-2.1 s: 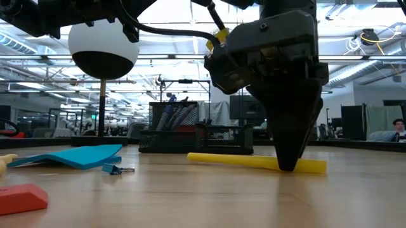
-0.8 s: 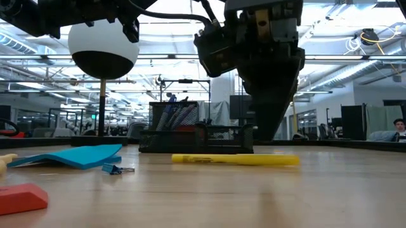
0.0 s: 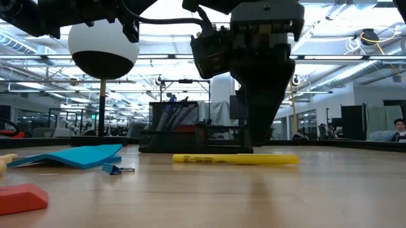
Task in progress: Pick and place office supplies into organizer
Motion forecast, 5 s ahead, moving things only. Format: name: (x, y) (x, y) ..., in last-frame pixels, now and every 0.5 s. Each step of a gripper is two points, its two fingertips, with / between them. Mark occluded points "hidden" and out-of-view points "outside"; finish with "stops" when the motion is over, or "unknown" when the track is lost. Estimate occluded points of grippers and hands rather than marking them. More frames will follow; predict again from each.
robot's right gripper: (258, 139)/(258, 143) (239, 156)/(239, 159) (247, 167)/(247, 167) (254, 169)/(254, 168) (253, 166)/(253, 166) (242, 126)/(242, 126) (217, 105)/(217, 106) (210, 112)/(211, 112) (211, 112)/(212, 113) (181, 94)/(182, 95) (199, 106)/(199, 106)

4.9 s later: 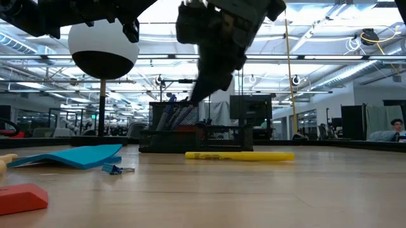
yellow highlighter: (240, 156) (240, 156) (240, 156) (240, 156) (240, 156) (240, 156) (240, 156) (241, 156) (242, 156) (242, 156) (244, 146)
robot's right gripper: (193, 102)/(193, 103) (203, 107)/(203, 108) (242, 123)/(243, 123) (235, 118)/(236, 120) (247, 142)/(249, 145) (228, 144)/(232, 145) (231, 164)/(234, 163) (234, 165)/(236, 165) (235, 166)/(235, 166) (235, 166)/(235, 166) (235, 146)/(235, 146)

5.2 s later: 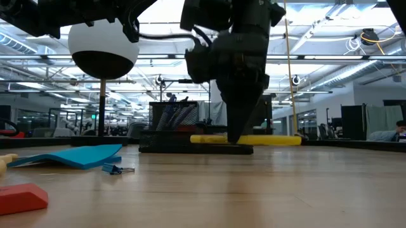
yellow highlighter: (246, 140) (239, 98) (222, 70) (207, 35) hidden hidden hidden hidden hidden hidden hidden
robot's right gripper: (234, 139)/(235, 140) (229, 96)/(229, 97) (213, 68)/(214, 69) (196, 32)/(197, 33) outside outside outside outside outside outside outside

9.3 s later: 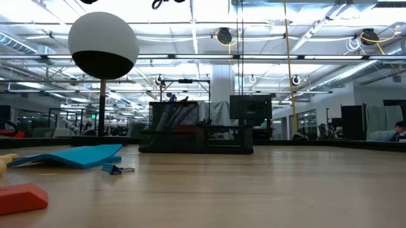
yellow highlighter: hidden hidden hidden hidden hidden hidden (197, 3) (201, 27) (200, 57) (193, 81) (191, 97)
robot's right gripper: outside outside outside outside outside outside outside (193, 8)/(194, 11) (195, 35)/(196, 37) (185, 60)/(187, 62) (182, 80)/(184, 81)

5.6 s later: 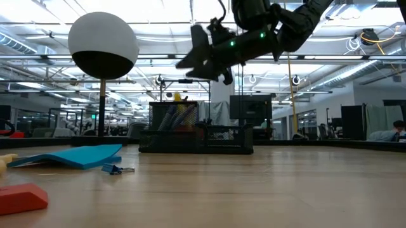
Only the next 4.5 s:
robot's left gripper: outside outside outside outside outside outside outside (75, 3)/outside (73, 51)/(15, 29) (64, 83)/outside
robot's right gripper: (178, 67)/(187, 75) (186, 29)/(193, 39) (190, 16)/(196, 26) (193, 8)/(199, 19) (198, 6)/(204, 17) (199, 21)/(205, 32) (199, 23)/(205, 34) (200, 25)/(206, 35) (199, 28)/(204, 38) (199, 28)/(204, 38)

